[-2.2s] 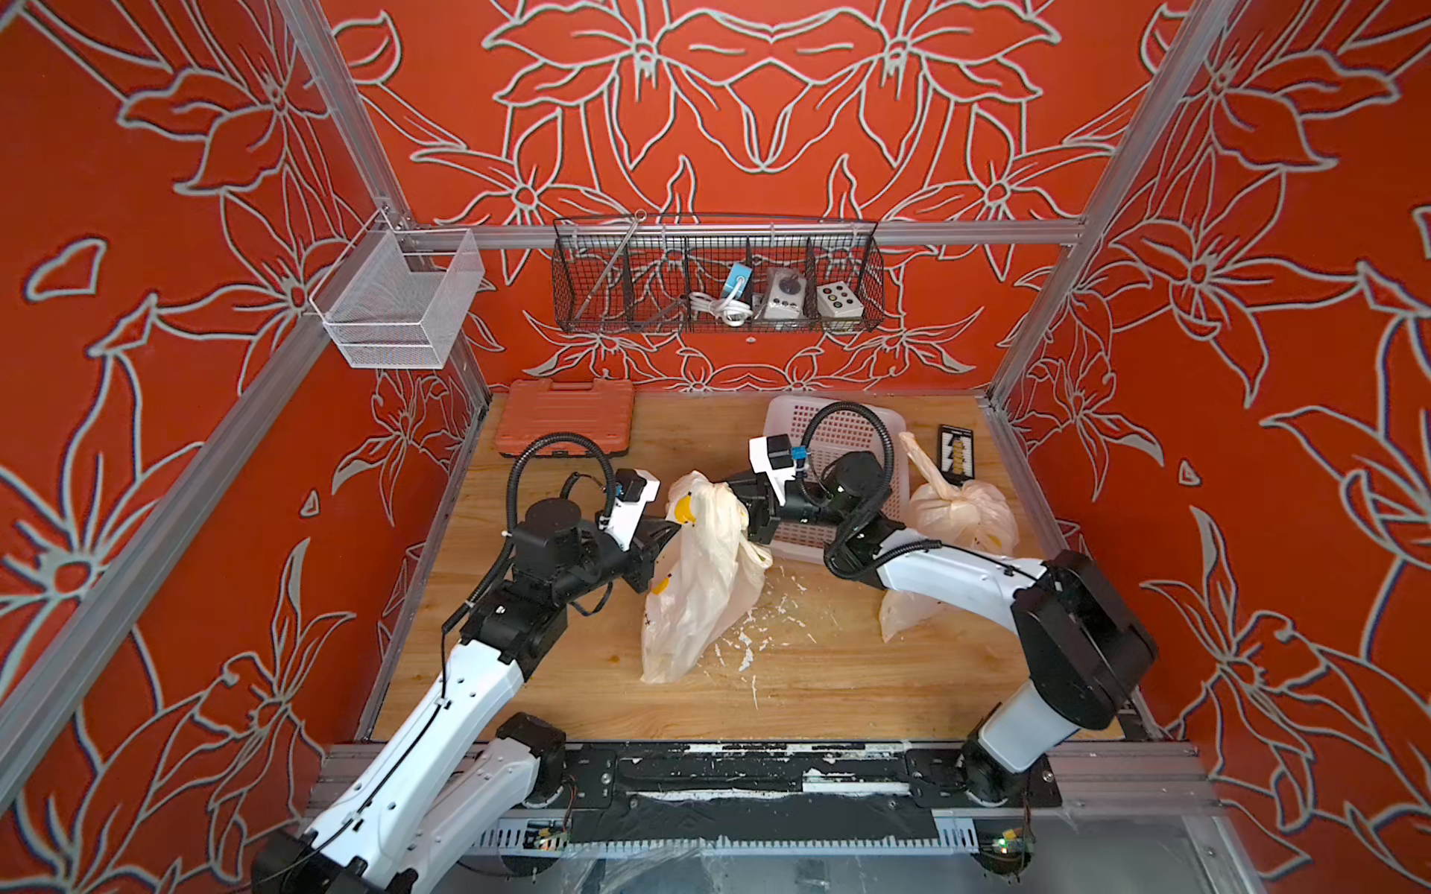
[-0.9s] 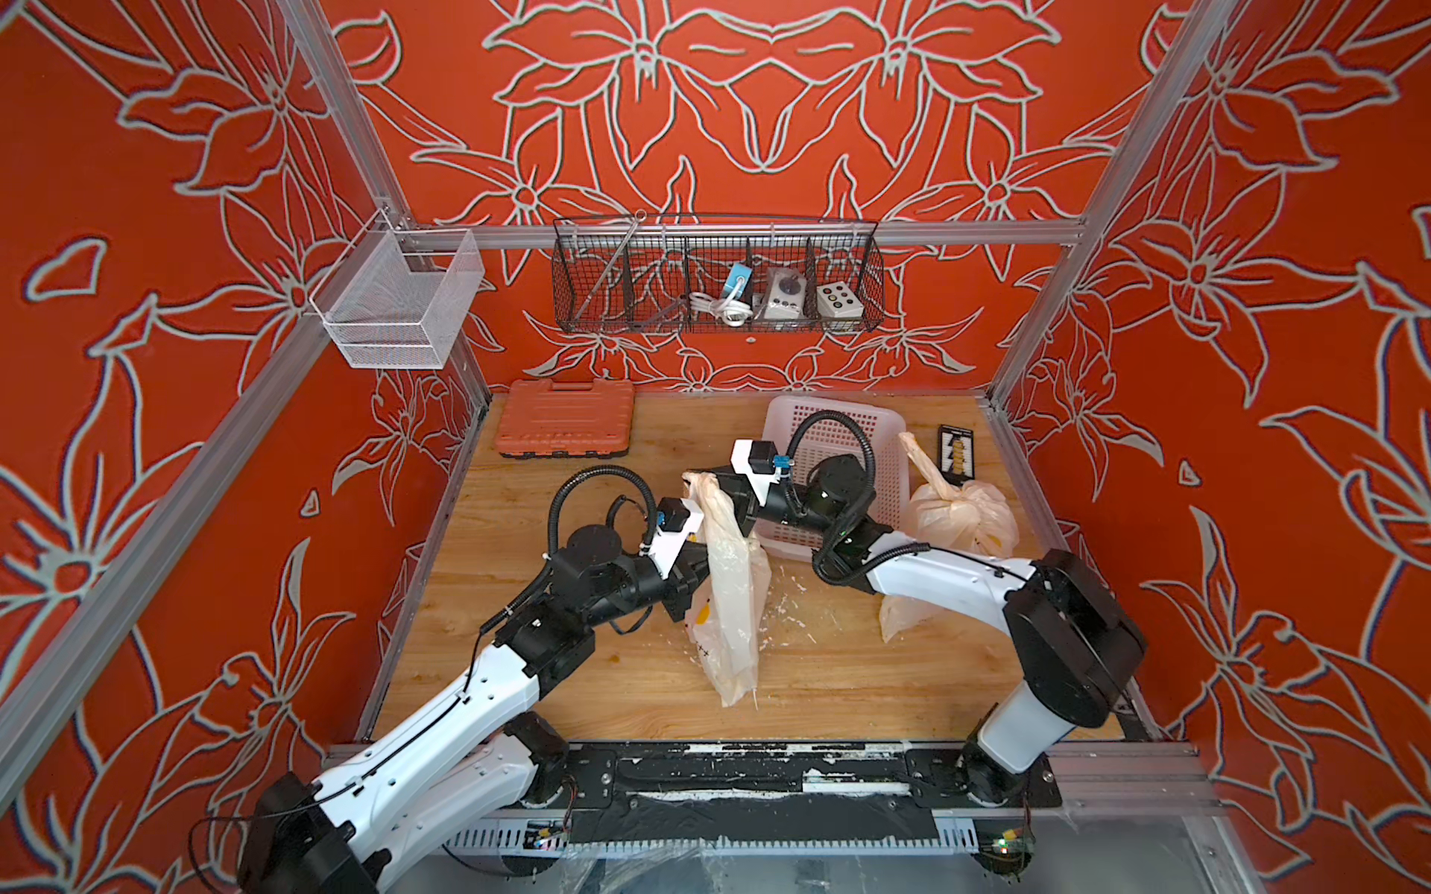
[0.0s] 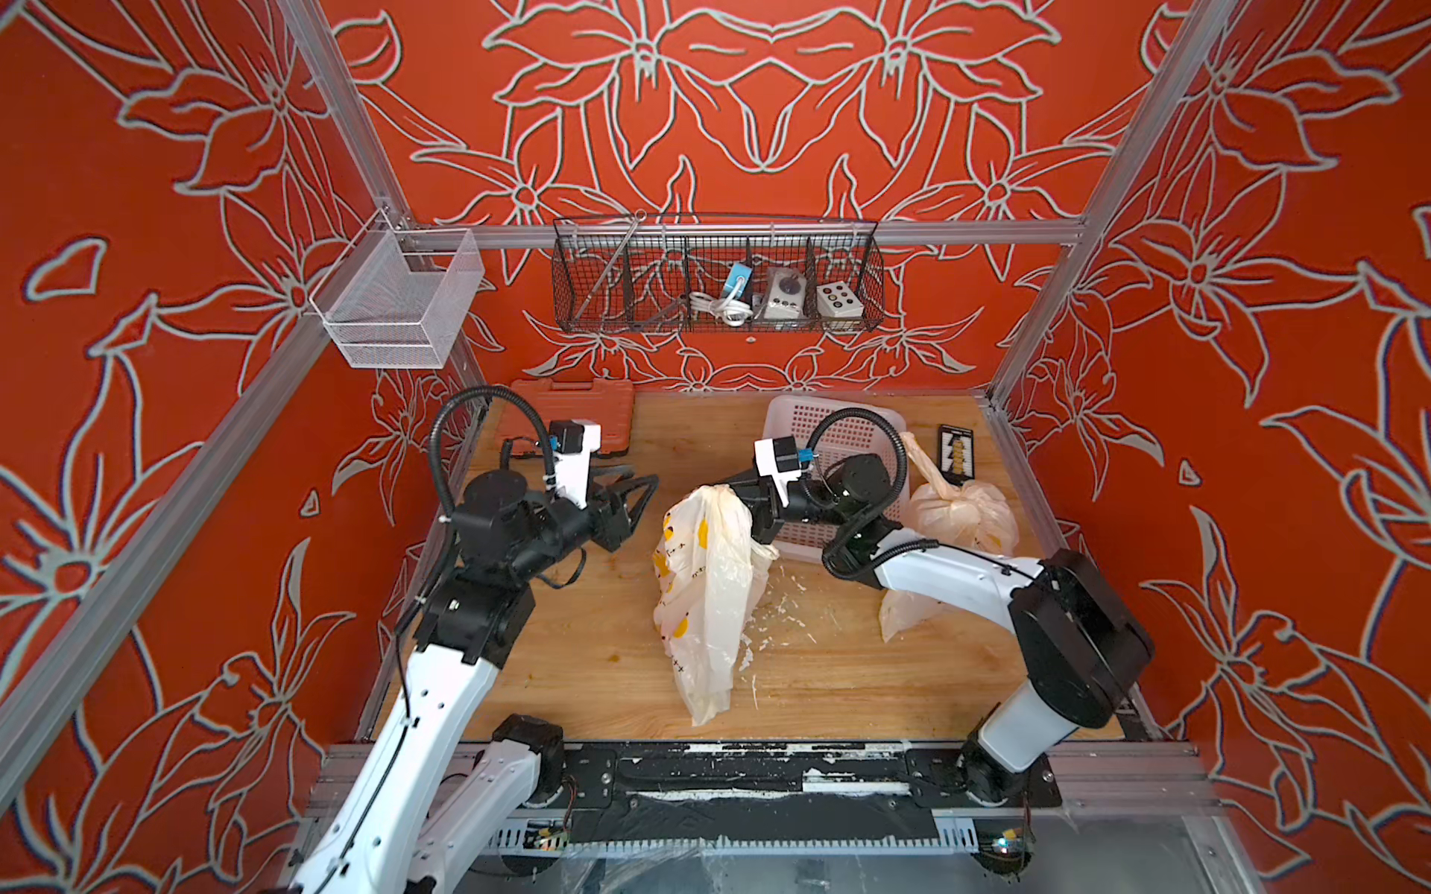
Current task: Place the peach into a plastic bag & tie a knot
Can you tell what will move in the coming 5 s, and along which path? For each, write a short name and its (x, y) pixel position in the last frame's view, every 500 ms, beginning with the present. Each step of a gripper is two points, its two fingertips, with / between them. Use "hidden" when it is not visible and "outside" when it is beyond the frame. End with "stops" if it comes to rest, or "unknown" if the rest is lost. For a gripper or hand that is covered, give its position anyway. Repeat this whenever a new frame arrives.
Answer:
robot's left gripper: (634, 469)/(657, 480) (692, 504)/(701, 517) (712, 513)/(724, 532) (688, 516)/(703, 534) (689, 511)/(703, 525) (698, 507)/(707, 516) (682, 519)/(689, 525) (683, 521)/(684, 523) (675, 522)/(677, 524) (694, 512)/(695, 513) (707, 512)/(710, 516)

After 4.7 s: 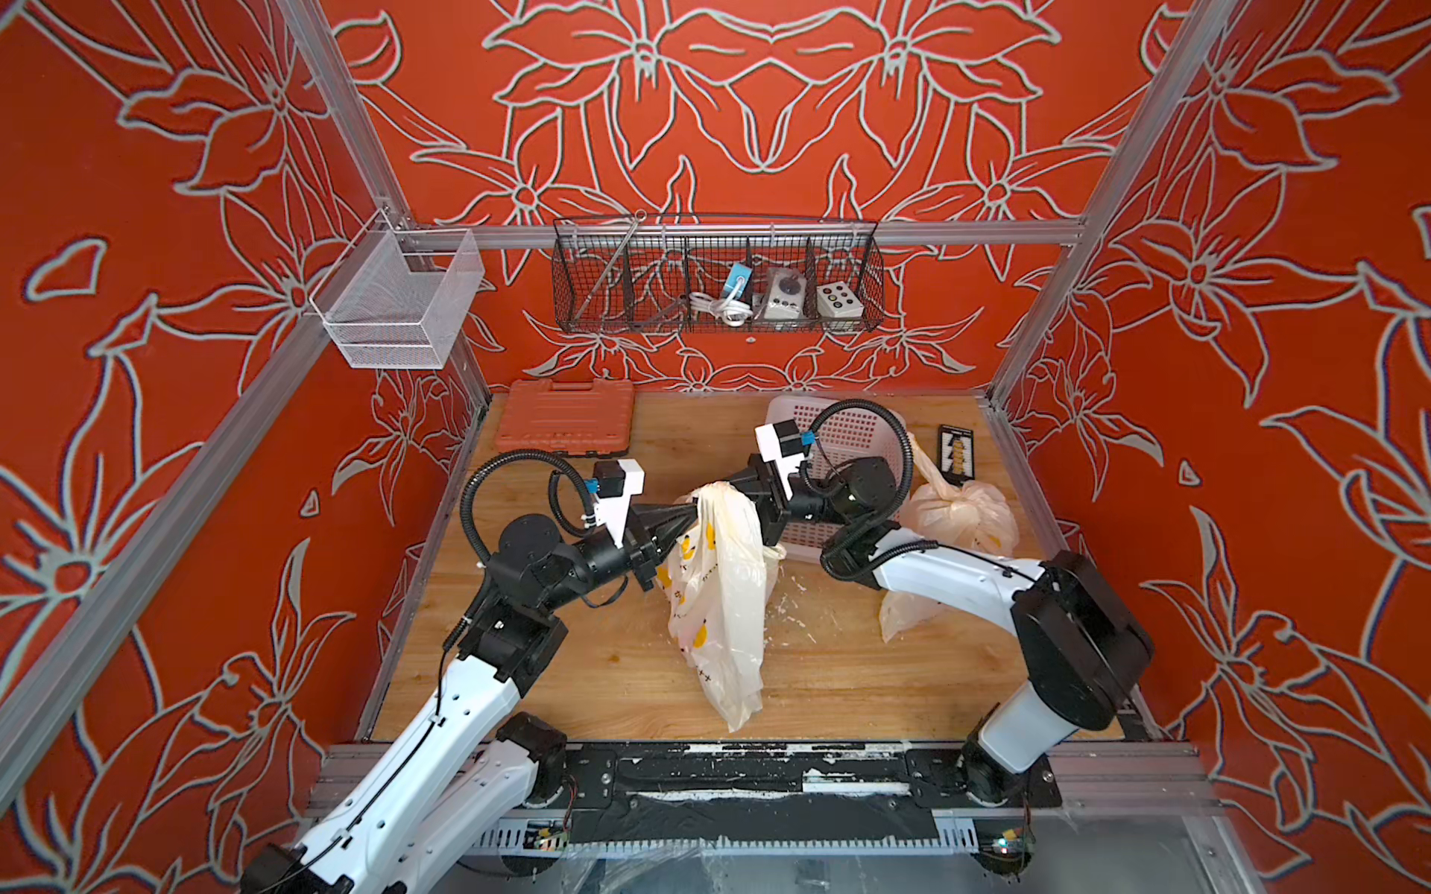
translucent plastic bag with yellow print: (718, 597) (724, 599) (722, 601) (733, 606) (731, 602) (728, 599) (733, 606) (747, 623) (749, 620) (746, 614) (744, 607)
robot's left gripper: (698, 509)/(698, 510) (709, 511)/(714, 519) (708, 513)/(711, 518) (712, 520)/(714, 524) (706, 521)/(707, 522) (695, 512)/(706, 527) (687, 478)/(728, 524) (732, 499)/(765, 544) (759, 498)/(790, 546) (754, 503)/(776, 535) (757, 516)/(758, 517)
robot's right gripper: (695, 496)/(695, 494) (695, 495)/(695, 494) (695, 500)/(695, 498) (704, 509)/(704, 508) (723, 514)/(719, 501) (721, 505)/(720, 499) (721, 499)/(722, 497) (752, 516)/(755, 513) (768, 512)/(772, 510) (763, 521)/(769, 518) (759, 539)/(773, 524)

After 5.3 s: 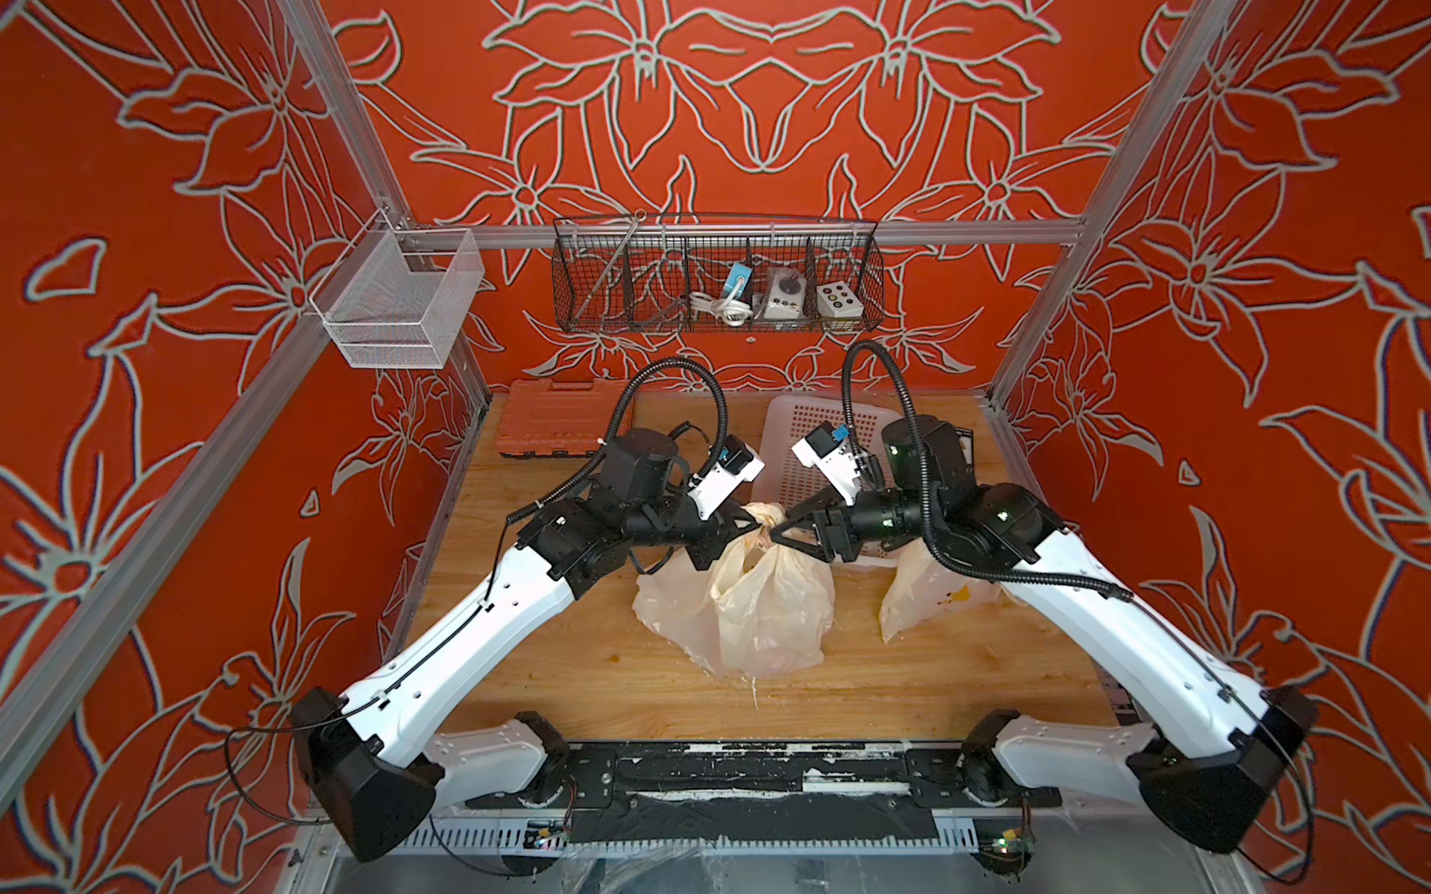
robot's left gripper: (759, 520)/(760, 521) (762, 528)/(762, 529) (764, 531)/(765, 533) (761, 530)/(762, 531) (752, 534)/(753, 535) (753, 542)/(754, 543) (741, 533)/(741, 534) (751, 543)/(751, 545) (730, 525)/(740, 546) (717, 518)/(723, 528) (765, 536)/(774, 551)
robot's right gripper: (771, 536)/(783, 521) (777, 535)/(785, 524) (771, 531)/(776, 524) (766, 523)/(766, 523) (767, 548)/(774, 531) (762, 533)/(762, 532) (766, 527)/(767, 527) (750, 522)/(753, 517) (750, 517)/(751, 516) (749, 518)/(750, 517) (739, 508)/(740, 507)

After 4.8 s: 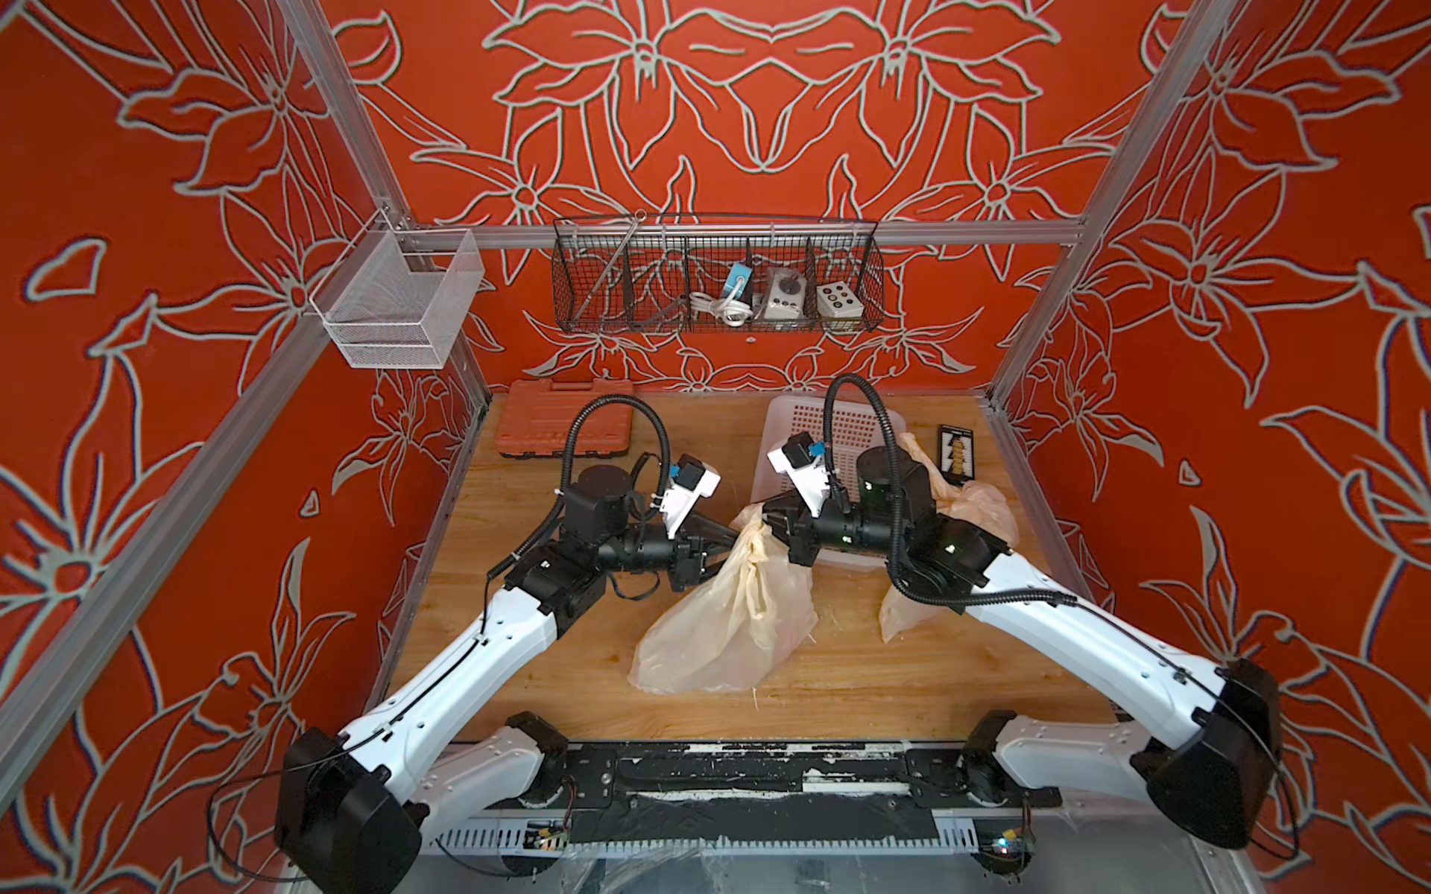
robot's left gripper: (743, 540)/(750, 551) (760, 531)/(775, 549) (714, 525)/(733, 544) (719, 529)/(736, 550) (732, 519)/(746, 537) (713, 526)/(727, 545) (730, 532)/(739, 545) (733, 526)/(746, 543) (734, 529)/(736, 531) (718, 523)/(719, 524) (727, 518)/(728, 519)
robot's right gripper: (745, 512)/(746, 511) (734, 506)/(735, 505) (725, 512)/(725, 512) (724, 517)/(724, 516) (725, 519)/(725, 518) (726, 521)/(726, 521) (726, 520)/(726, 519) (726, 517)/(726, 516) (724, 516)/(725, 516) (745, 520)/(750, 511) (787, 541)/(792, 529)

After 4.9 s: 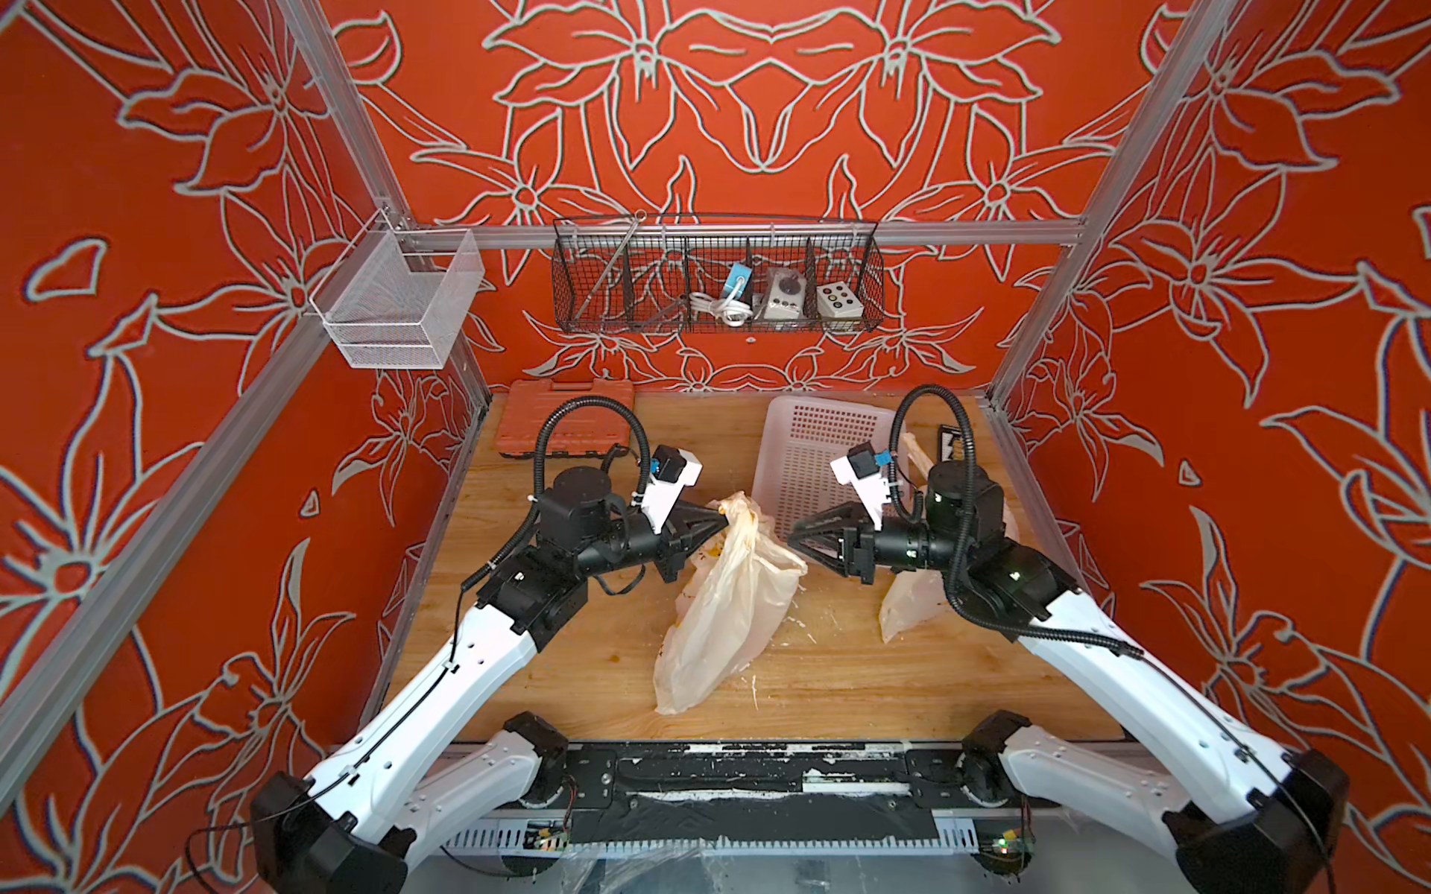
robot's left gripper: (726, 518)/(727, 519) (731, 521)/(731, 522) (735, 524)/(736, 525) (733, 527)/(734, 528) (708, 541)/(709, 542) (693, 549)/(694, 550) (702, 557)/(707, 563) (706, 548)/(716, 557) (687, 539)/(688, 539) (638, 555)/(639, 555) (562, 523)/(605, 516)
robot's right gripper: (788, 538)/(793, 528) (768, 556)/(773, 538) (757, 556)/(762, 539) (761, 546)/(761, 546) (800, 547)/(801, 546) (804, 551)/(804, 550) (800, 552)/(800, 552) (797, 552)/(797, 551) (840, 539)/(841, 538) (863, 554)/(864, 554) (875, 516)/(908, 518)

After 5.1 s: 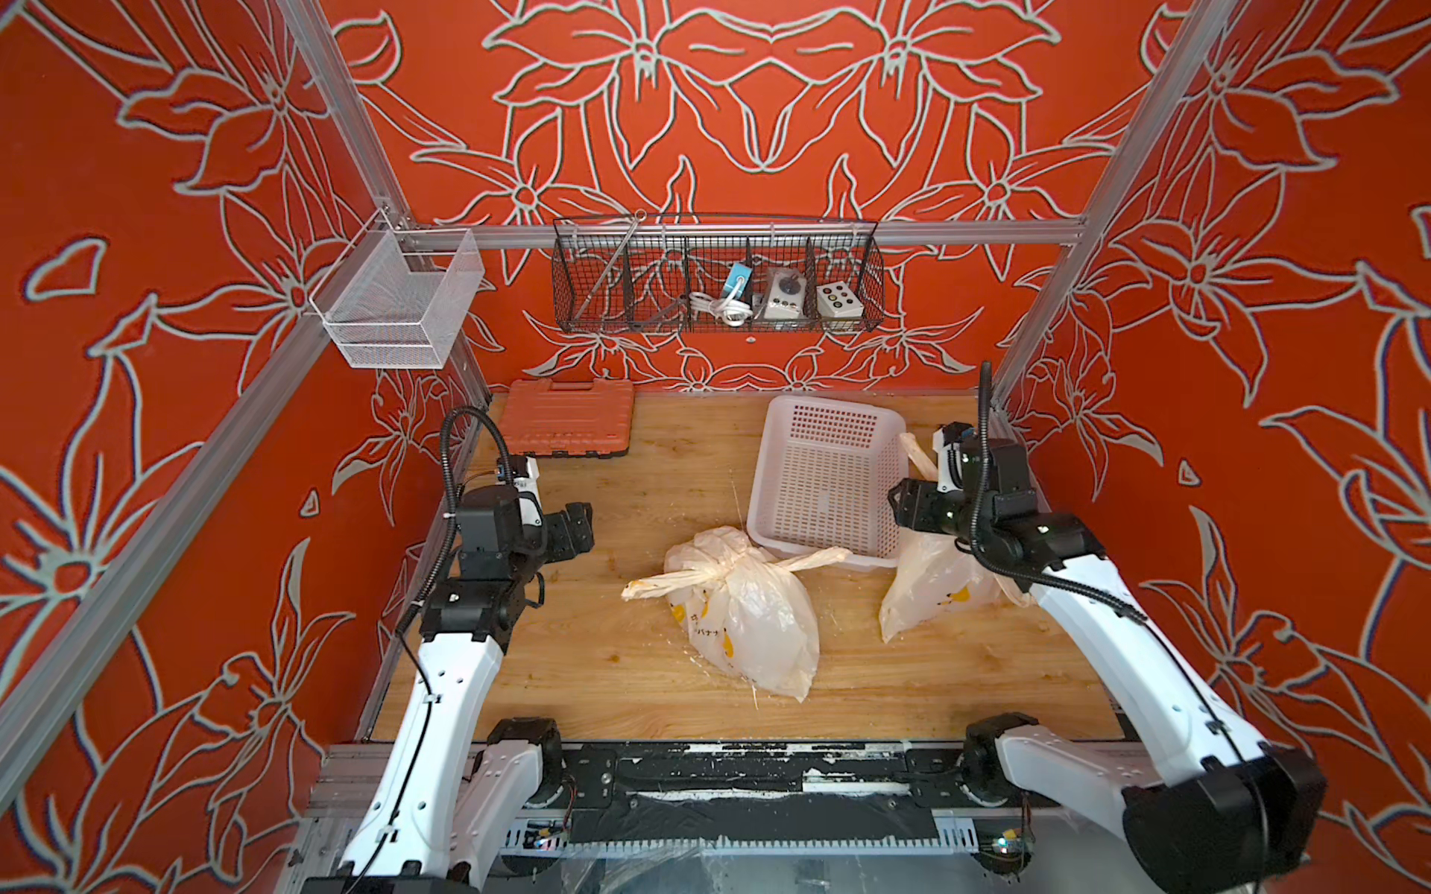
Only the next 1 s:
knotted peach-coloured plastic bag: (950, 545) (969, 546) (988, 547)
robot's left gripper: (537, 517)/(588, 508) (511, 533)/(564, 522) (553, 541)/(604, 537)
robot's right gripper: (890, 495)/(930, 500) (925, 506)/(976, 509) (932, 512)/(990, 519)

